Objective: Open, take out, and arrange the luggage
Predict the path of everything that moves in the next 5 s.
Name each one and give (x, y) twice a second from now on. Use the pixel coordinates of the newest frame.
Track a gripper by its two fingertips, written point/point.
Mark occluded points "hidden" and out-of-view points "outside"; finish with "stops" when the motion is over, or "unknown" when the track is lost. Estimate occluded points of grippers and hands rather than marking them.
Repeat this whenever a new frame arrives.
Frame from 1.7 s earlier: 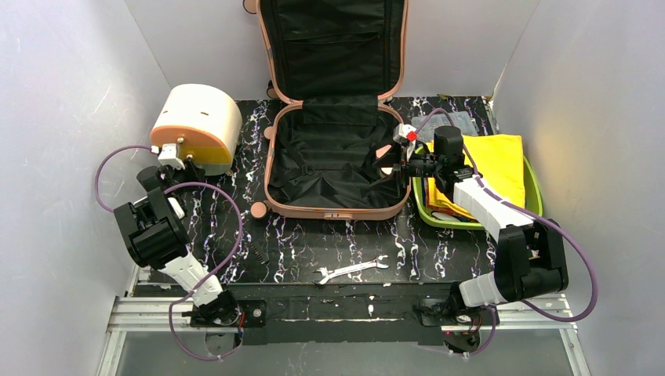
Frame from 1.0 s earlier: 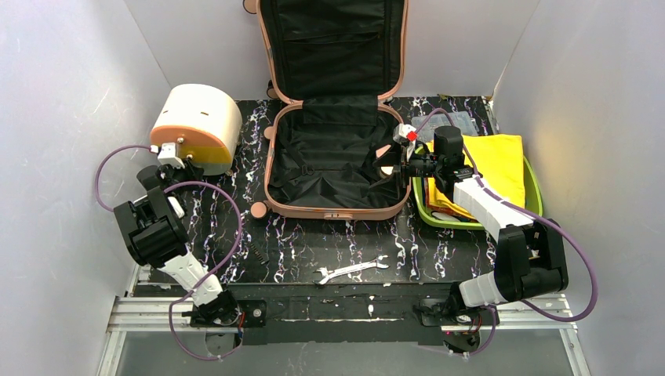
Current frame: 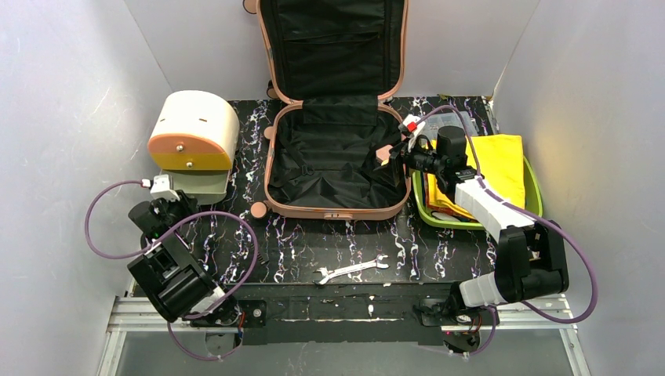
robot's left gripper: (189, 199)/(195, 198) (176, 200)/(201, 197) (169, 203)/(198, 199) (158, 194)/(187, 189) (170, 170)/(196, 184) (188, 187)/(200, 209) (191, 194)/(196, 207) (191, 196)/(192, 198) stops
robot's right gripper: (374, 170)/(389, 151) (384, 158)/(403, 140) (386, 166)/(404, 146) (385, 170)/(401, 149) (380, 170)/(395, 147) (378, 173)/(392, 150) (378, 177)/(391, 155) stops

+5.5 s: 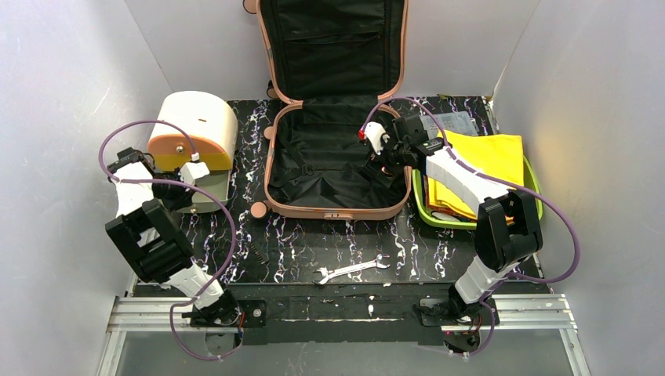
small frosted jar with gold cap: (389, 170) (389, 170) (389, 170) (389, 170) (387, 171) (374, 168) (347, 160) (332, 160) (330, 165) stops
robot's left gripper: (190, 200)/(192, 204) (182, 187)/(197, 211) (185, 179)/(206, 200) (194, 192)/(221, 211) (205, 203)/(233, 218) (207, 202)/(236, 215) (210, 199)/(238, 212) (219, 167)/(244, 184) (284, 144)/(300, 168) (310, 157)/(330, 173) (317, 174)/(341, 182)
robot's right gripper: (375, 179)/(388, 157) (377, 180)/(389, 157) (381, 166)/(395, 143) (380, 175)/(394, 154) (384, 173)/(393, 161) (372, 173)/(379, 160) (330, 151)/(338, 140) (322, 158)/(335, 140) (378, 125)/(398, 106) (413, 161)/(435, 145) (411, 164)/(432, 148)

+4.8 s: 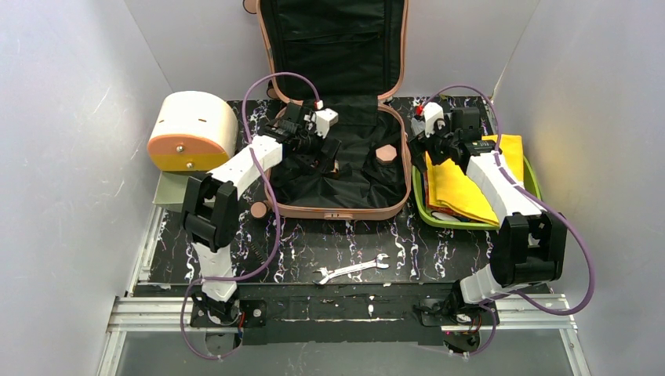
small frosted jar with gold cap: (330, 167) hidden hidden hidden (319, 141) (319, 141) (319, 142) (317, 148) (320, 154) (323, 160) (333, 164)
robot's left gripper: (313, 155)/(334, 169) (317, 172)/(341, 180) (326, 173)/(331, 174) (315, 159)/(323, 163) (303, 125)/(325, 132) (307, 135)/(329, 139) (315, 136)/(331, 138) (315, 136)/(331, 140) (317, 149)/(332, 158) (314, 154)/(331, 169) (310, 153)/(330, 169)

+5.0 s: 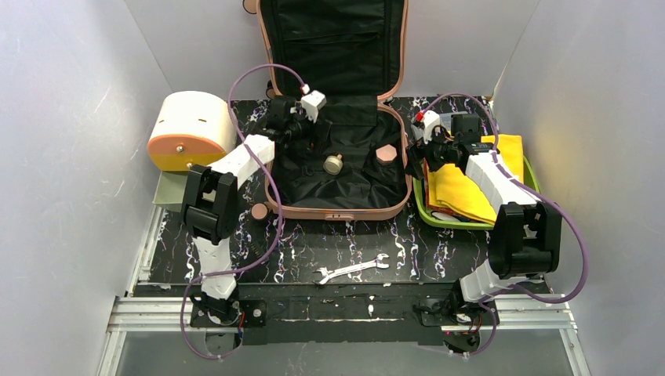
small frosted jar with gold cap: (332, 164) (335, 167) (336, 169) (329, 170) (322, 161) (318, 147) (314, 143) (313, 144) (314, 142) stops
robot's left gripper: (312, 132)/(333, 145) (332, 162)/(352, 172) (333, 163)/(347, 170) (330, 164)/(340, 171) (310, 129)/(322, 134) (315, 134)/(326, 138) (311, 136)/(322, 140) (307, 139)/(319, 143) (306, 147)/(320, 152) (302, 135)/(319, 139) (301, 123)/(319, 126)

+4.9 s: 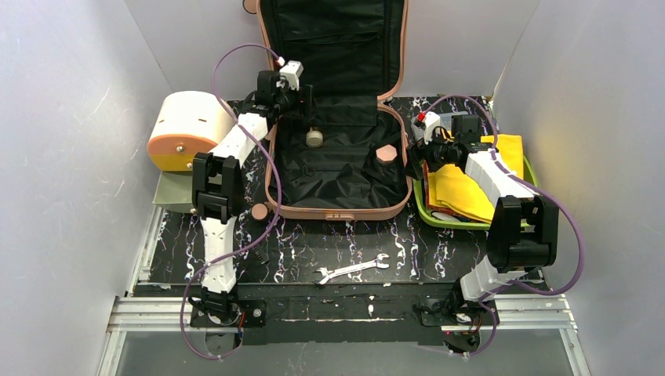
robot's left gripper: (300, 108)/(319, 111) (305, 131)/(323, 135) (305, 126)/(323, 130) (312, 128)/(318, 130) (317, 136)/(322, 138) (317, 139)/(322, 141) (312, 164)/(317, 166) (308, 124)/(320, 128) (304, 132)/(320, 136) (307, 135)/(317, 138) (316, 136)/(326, 138)
robot's right gripper: (405, 171)/(423, 158) (405, 171)/(423, 158) (405, 171)/(423, 158) (405, 171)/(423, 158) (405, 171)/(423, 158) (405, 171)/(423, 158) (405, 171)/(423, 158) (405, 171)/(423, 158) (405, 171)/(423, 158) (405, 171)/(423, 158) (395, 171)/(408, 155)

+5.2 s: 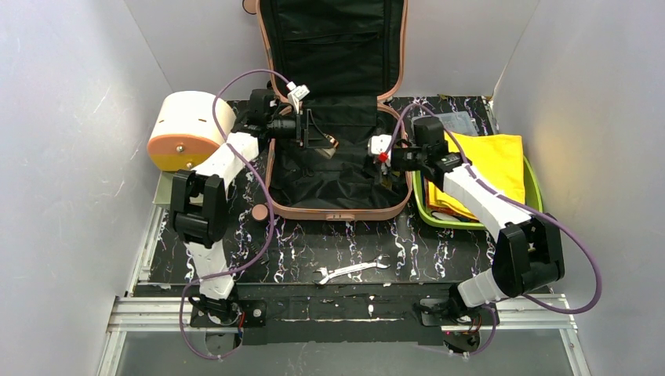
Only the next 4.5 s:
small frosted jar with gold cap: (326, 148) (333, 157) (338, 160) (338, 158) (338, 157) (338, 156) (337, 157) (337, 164) (345, 192) (349, 202)
robot's left gripper: (327, 143)/(333, 144) (334, 154)/(339, 154) (340, 156)/(344, 156) (339, 154)/(344, 155) (338, 156)/(343, 155) (337, 154)/(343, 153) (337, 152)/(343, 151) (330, 148)/(339, 148) (326, 162)/(333, 167) (340, 186)/(345, 192)
robot's right gripper: (362, 180)/(364, 149) (341, 176)/(346, 145) (330, 177)/(337, 147) (335, 176)/(342, 152) (329, 168)/(339, 144) (330, 177)/(339, 149) (334, 165)/(340, 151) (341, 178)/(341, 161) (354, 201)/(347, 184) (356, 207)/(348, 191)

